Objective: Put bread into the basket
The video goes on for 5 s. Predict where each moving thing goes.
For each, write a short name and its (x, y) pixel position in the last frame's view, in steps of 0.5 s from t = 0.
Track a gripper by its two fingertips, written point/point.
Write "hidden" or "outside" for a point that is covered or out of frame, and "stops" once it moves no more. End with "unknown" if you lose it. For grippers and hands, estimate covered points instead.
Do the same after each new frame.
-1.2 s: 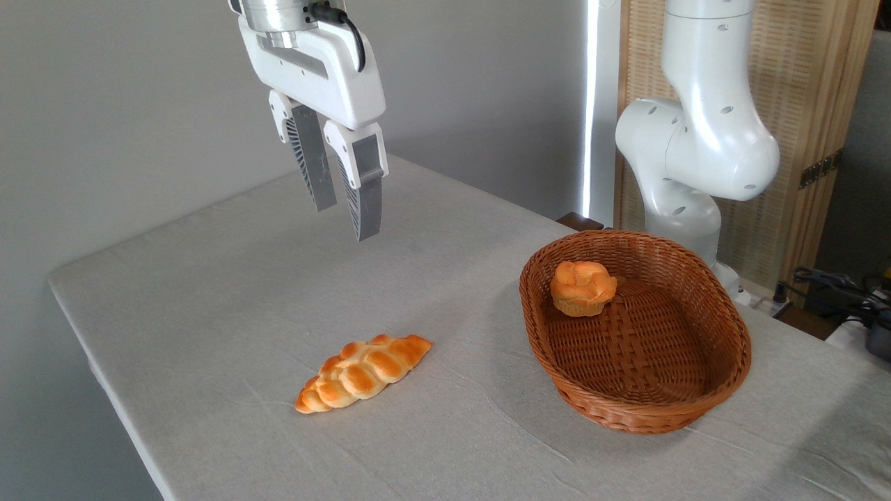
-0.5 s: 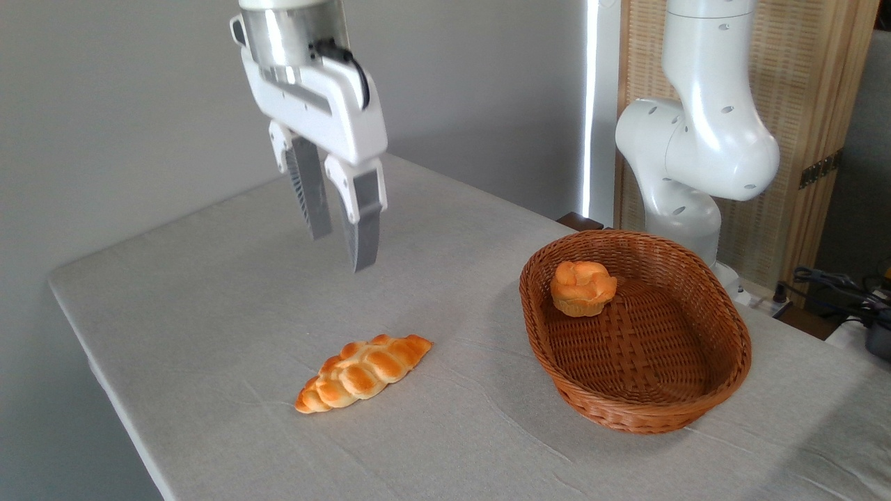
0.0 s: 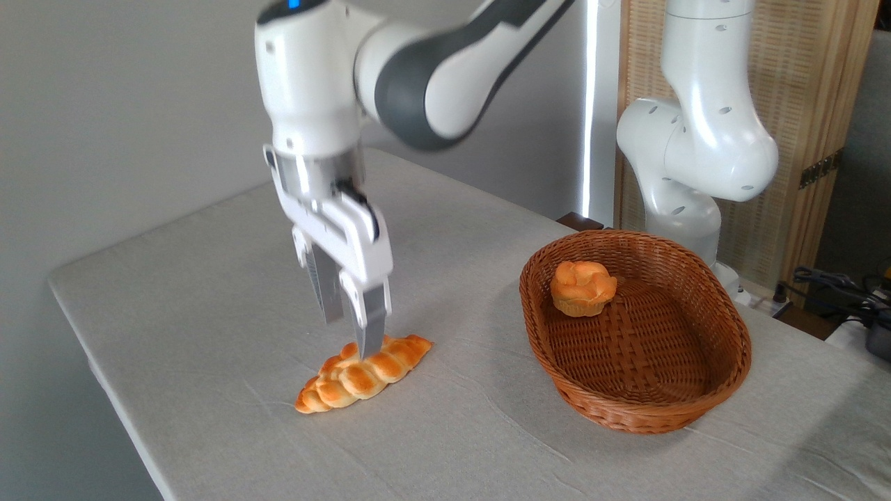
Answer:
braided bread loaf: (362, 372) (362, 372) (361, 372) (363, 364) (409, 344) (516, 321) (622, 298) (639, 306) (640, 319) (637, 333) (636, 335)
robot gripper: (334, 320)/(370, 356) (338, 372)/(373, 402) (342, 374)/(372, 402) (345, 367)/(370, 391) (391, 344)/(411, 367) (496, 319)/(512, 344) (601, 295)/(614, 321) (619, 305)/(631, 332) (579, 281)/(599, 317) (525, 249)/(553, 295) (452, 237)/(488, 278)

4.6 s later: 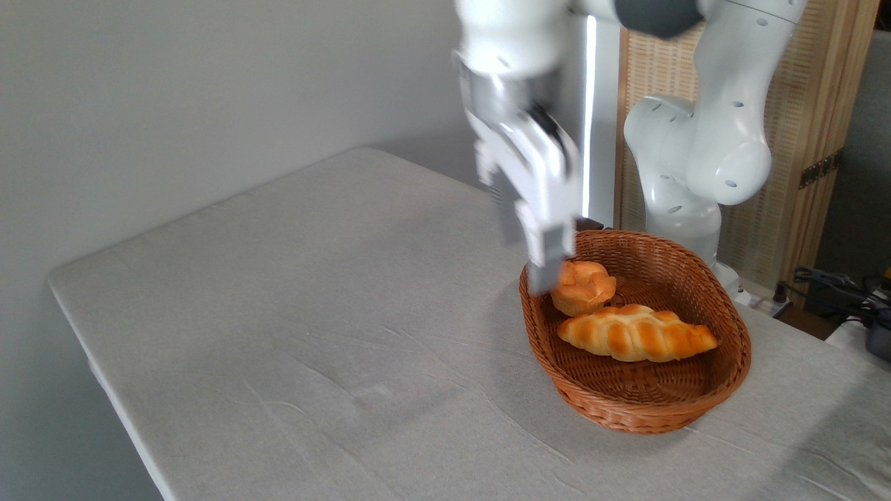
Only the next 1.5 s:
robot gripper: (514, 242)/(544, 291) (437, 235)/(474, 275) (360, 228)/(404, 259) (313, 224)/(362, 249)

